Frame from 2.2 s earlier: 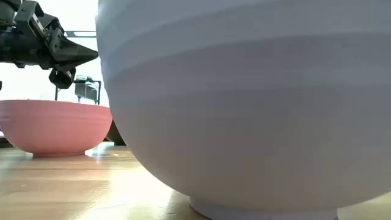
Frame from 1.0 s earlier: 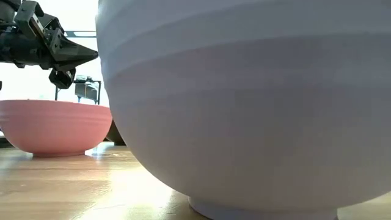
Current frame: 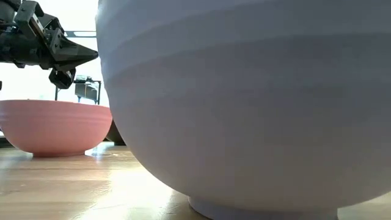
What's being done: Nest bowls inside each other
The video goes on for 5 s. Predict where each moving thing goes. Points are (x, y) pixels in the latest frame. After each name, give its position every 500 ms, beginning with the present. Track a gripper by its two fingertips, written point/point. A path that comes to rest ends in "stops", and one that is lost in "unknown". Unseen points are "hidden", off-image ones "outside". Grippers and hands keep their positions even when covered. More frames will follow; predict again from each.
robot's left gripper: (97, 59)/(97, 59) (97, 59)/(97, 59) (99, 60)/(99, 60) (78, 2)/(78, 2) outside outside outside (105, 15)/(105, 15) (92, 28)/(92, 28) (92, 24)/(92, 24) (94, 27)/(94, 27)
robot's right gripper: outside/(314, 2) outside/(314, 1) outside outside outside outside outside/(305, 4) (349, 37)/(345, 43) (253, 61)/(253, 59) (297, 104)/(298, 104) (294, 101)/(294, 103)

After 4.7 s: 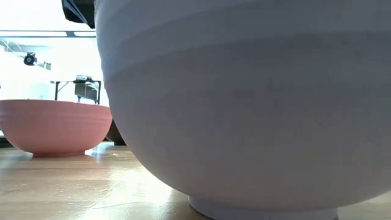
robot's left gripper: (94, 27)/(94, 27) (94, 27)/(94, 27) (94, 32)/(94, 32) (91, 36)/(91, 36) (91, 38)/(91, 38) (93, 48)/(93, 48) (93, 50)/(93, 50) (92, 58)/(92, 58) (81, 67)/(81, 67) stops
robot's right gripper: (294, 102)/(294, 103) (295, 102)/(295, 104) (300, 111)/(300, 112) (301, 121)/(301, 121) (263, 36)/(263, 36) outside outside (225, 42)/(225, 42) (238, 86)/(238, 86) (247, 98)/(242, 98) (241, 80)/(235, 81)

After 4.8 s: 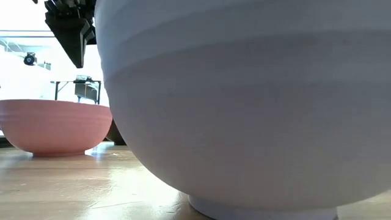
robot's left gripper: (81, 67)/(81, 67) (82, 67)/(82, 67) (80, 70)/(80, 70) (82, 72)/(82, 72) (82, 72)/(82, 72) (82, 72)/(82, 72) (88, 70)/(88, 70) (85, 74)/(85, 74) (84, 75)/(84, 75) (82, 78)/(82, 78) (80, 80)/(80, 80)
robot's right gripper: (242, 82)/(234, 83) (226, 58)/(225, 59) (297, 56)/(295, 58) (315, 88)/(305, 91) (325, 117)/(317, 117) (299, 74)/(299, 74) (245, 46)/(245, 46) (233, 76)/(233, 76) (245, 92)/(245, 92) (243, 97)/(244, 97) (236, 95)/(243, 97)

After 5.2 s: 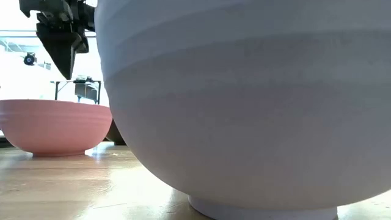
pink bowl: (54, 128) (54, 128) (54, 128) (64, 110) (78, 84) hidden hidden hidden hidden hidden hidden
robot's left gripper: (71, 78)/(71, 78) (48, 90)/(48, 90) (59, 102)/(63, 100) (51, 118)/(51, 118) (114, 54)/(114, 54) (193, 28)/(193, 28) (195, 67)/(195, 67) (188, 86)/(188, 86) (188, 87)/(188, 87) (188, 88)/(188, 88) (186, 94)/(186, 93)
robot's right gripper: (231, 84)/(240, 88) (229, 31)/(237, 37) (246, 16)/(252, 23) (248, 17)/(255, 23) (275, 19)/(279, 24) (306, 36)/(310, 41) (321, 20)/(323, 26) (318, 11)/(319, 16) (318, 13)/(319, 17) (318, 13)/(319, 17) (317, 7)/(318, 11)

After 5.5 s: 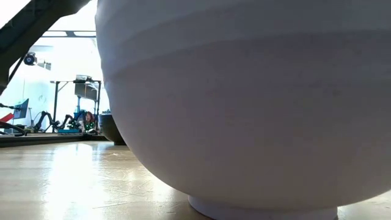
robot's left gripper: (183, 88)/(191, 84) (142, 36)/(141, 24) (25, 41)/outside outside outside (164, 7)/(164, 7) (206, 22)/(206, 22) (192, 55)/(192, 55) (192, 64)/(192, 64) (189, 66)/(189, 66) (181, 77)/(181, 77)
robot's right gripper: (317, 6)/(318, 10) (316, 7)/(317, 11) (312, 15)/(312, 18) (313, 13)/(314, 16) (313, 13)/(314, 16) (302, 3)/(303, 7) (295, 14)/(296, 17) (295, 20)/(296, 23) (299, 24)/(300, 26) (303, 26)/(304, 28) (305, 24)/(305, 26)

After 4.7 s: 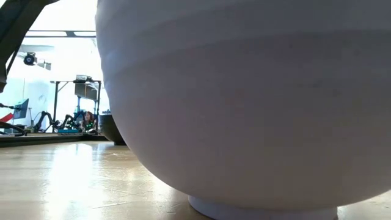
robot's left gripper: (188, 68)/(188, 68) (180, 80)/(180, 80) (181, 85)/(181, 85) (180, 84)/(183, 83) (180, 73)/(189, 67) (155, 21)/(154, 7) (65, 55)/(59, 47) outside outside outside (18, 85)/(5, 68)
robot's right gripper: (304, 25)/(304, 27) (306, 23)/(306, 25) (308, 23)/(308, 25) (308, 23)/(308, 25) (308, 23)/(308, 25) (381, 10)/(374, 18) outside outside outside outside (199, 15)/(199, 16)

